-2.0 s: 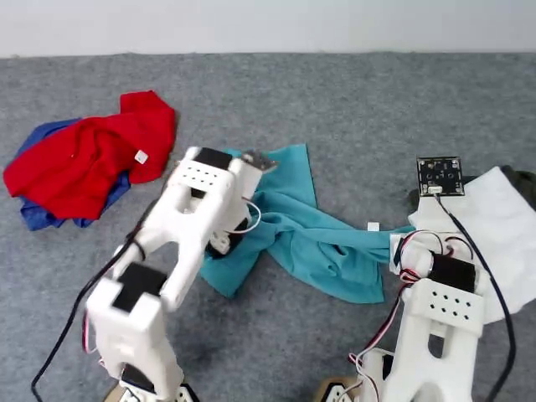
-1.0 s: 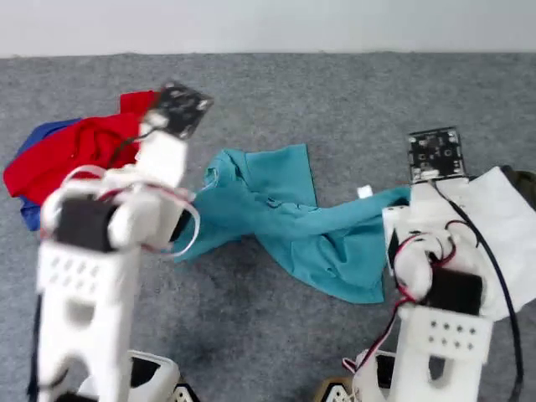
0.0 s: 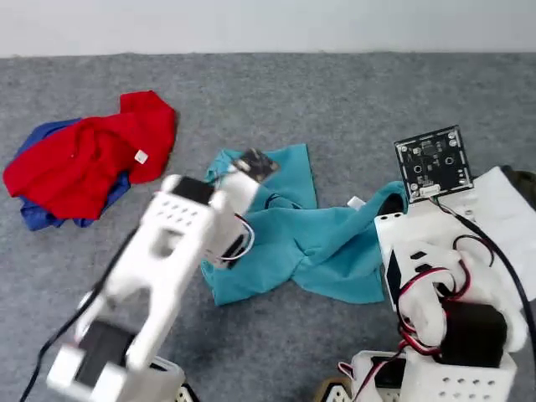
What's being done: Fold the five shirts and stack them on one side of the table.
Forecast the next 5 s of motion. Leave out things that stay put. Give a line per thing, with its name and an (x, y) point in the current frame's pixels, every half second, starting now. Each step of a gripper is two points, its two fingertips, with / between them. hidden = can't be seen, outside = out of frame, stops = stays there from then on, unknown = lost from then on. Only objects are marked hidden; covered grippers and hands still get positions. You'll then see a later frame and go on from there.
teal T-shirt: (295, 231) (295, 231) (295, 231) (297, 228) (300, 226) (295, 228) (261, 245) (231, 280) (206, 259) (216, 221) (227, 211)
left gripper: (234, 261)/(209, 243) (233, 259)/(216, 246) (232, 255)/(226, 251) (226, 239)/(220, 235) (220, 222)/(213, 219) (191, 203)/(184, 200) (76, 172)/(63, 170) outside (0, 147)/(0, 147) (62, 86)/(50, 83) (99, 75)/(86, 71)
right gripper: (397, 196)/(409, 195) (397, 196)/(409, 195) (397, 196)/(409, 195) (397, 198)/(409, 197) (398, 200)/(409, 199) (406, 201)/(420, 201) (448, 200)/(469, 204) (465, 204)/(489, 212) (436, 196)/(455, 200) (399, 163)/(412, 164) (386, 140)/(397, 140)

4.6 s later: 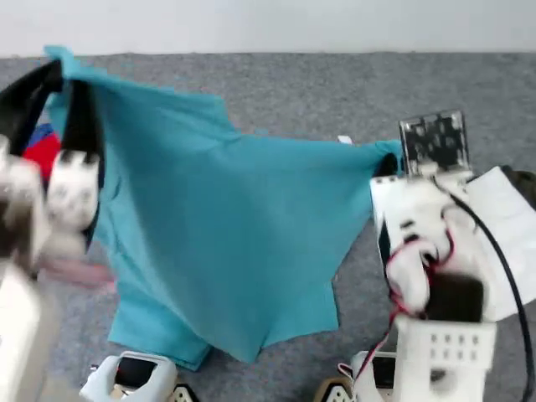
teal T-shirt: (219, 214) (229, 210) (238, 207) (245, 209) (246, 216) (245, 224) (241, 241) (241, 258) (240, 260) stops
left gripper: (77, 71)/(62, 67) (104, 76)/(92, 73) (131, 80)/(123, 78) (158, 92)/(151, 91) (169, 117)/(163, 116) (163, 140)/(157, 139) (141, 176)/(135, 175) (147, 234)/(142, 231) (142, 264)/(137, 261) (127, 281)/(121, 278) (126, 288)/(121, 285)
right gripper: (391, 156)/(403, 156) (385, 136)/(395, 136) (379, 115)/(387, 115) (367, 111)/(373, 111) (355, 120)/(361, 120) (351, 138)/(357, 138) (333, 178)/(339, 177) (346, 236)/(352, 234) (348, 242)/(354, 240) (349, 260)/(356, 258) (351, 266)/(358, 264)

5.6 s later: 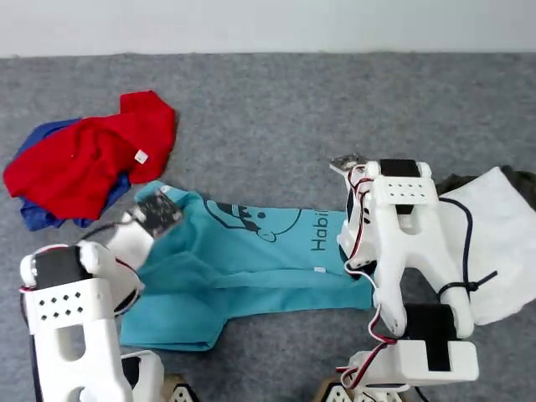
teal T-shirt: (240, 265) (240, 265) (240, 266) (242, 267) (243, 267) (243, 267) (243, 266) (250, 263) (267, 257) (274, 257) (273, 257)
left gripper: (124, 296)/(119, 293) (128, 318)/(123, 315) (126, 322)/(121, 319) (126, 323)/(121, 318) (129, 333)/(114, 312) (129, 333)/(114, 312) (129, 333)/(114, 312) (129, 333)/(114, 312) (129, 333)/(114, 312) (135, 313)/(119, 295) (152, 264)/(132, 253)
right gripper: (355, 276)/(362, 275) (355, 282)/(362, 281) (356, 290)/(364, 286) (363, 294)/(374, 291) (365, 266)/(390, 265) (354, 248)/(378, 246) (352, 250)/(366, 247) (365, 239)/(372, 238) (390, 224)/(397, 224) (402, 221)/(410, 222) (401, 215)/(412, 216)

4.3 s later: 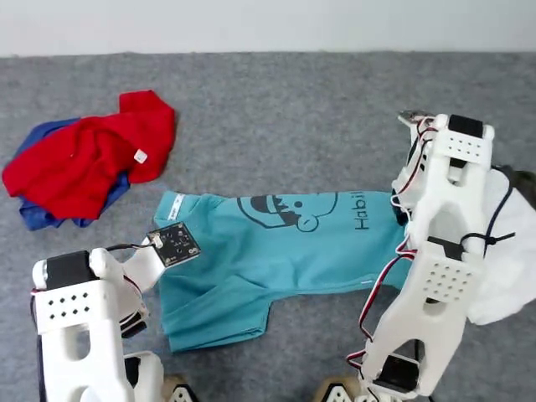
left gripper: (129, 333)/(114, 312) (145, 284)/(127, 270) (161, 234)/(140, 228) (165, 204)/(142, 204) (149, 205)/(128, 204) (134, 205)/(115, 205) (146, 212)/(129, 210) (157, 219)/(143, 215) (166, 234)/(154, 228) (165, 277)/(153, 271) (164, 302)/(150, 295)
right gripper: (402, 224)/(409, 224) (401, 218)/(411, 219) (400, 211)/(414, 213) (398, 208)/(415, 209) (396, 207)/(414, 209) (393, 207)/(413, 209) (397, 206)/(418, 208) (402, 205)/(423, 207) (408, 206)/(431, 208) (421, 226)/(448, 229) (429, 260)/(458, 266)

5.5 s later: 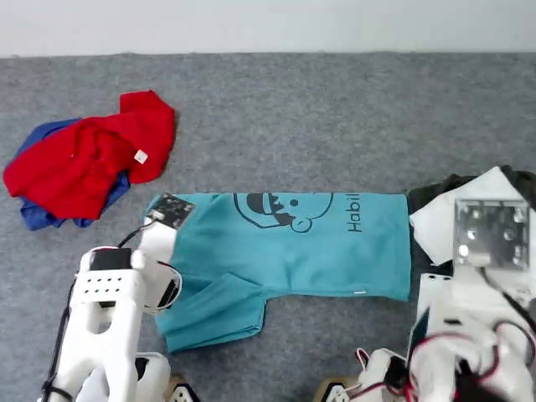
left gripper: (162, 307)/(146, 299) (148, 309)/(131, 304) (147, 309)/(129, 304) (137, 301)/(118, 296) (145, 305)/(127, 298) (165, 319)/(148, 309) (169, 323)/(155, 313) (168, 324)/(159, 316) (171, 326)/(165, 320) (172, 311)/(166, 306) (172, 281)/(166, 276)
right gripper: (432, 286)/(466, 293) (437, 281)/(468, 289) (410, 282)/(439, 286) (402, 241)/(428, 244) (395, 234)/(419, 237) (394, 234)/(418, 237) (399, 234)/(423, 237) stops

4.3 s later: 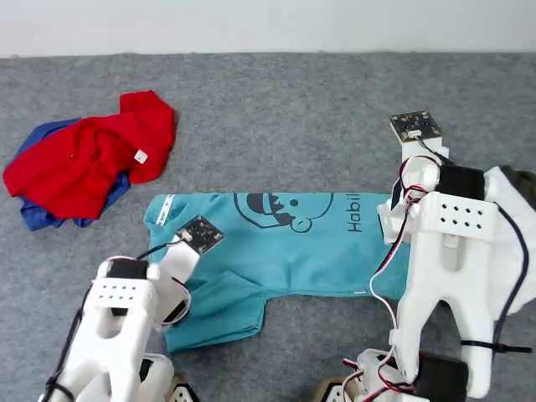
left gripper: (172, 323)/(166, 318) (172, 293)/(166, 288) (172, 262)/(166, 258) (178, 240)/(172, 236) (202, 248)/(196, 244) (204, 250)/(193, 240) (204, 244)/(181, 234) (189, 268)/(164, 256) (173, 322)/(159, 303) (173, 351)/(168, 330) (175, 346)/(170, 334)
right gripper: (399, 234)/(423, 237) (399, 234)/(423, 237) (399, 234)/(423, 237) (397, 237)/(422, 239) (391, 251)/(415, 254) (385, 275)/(409, 277) (383, 279)/(407, 281) (382, 284)/(405, 285) stops

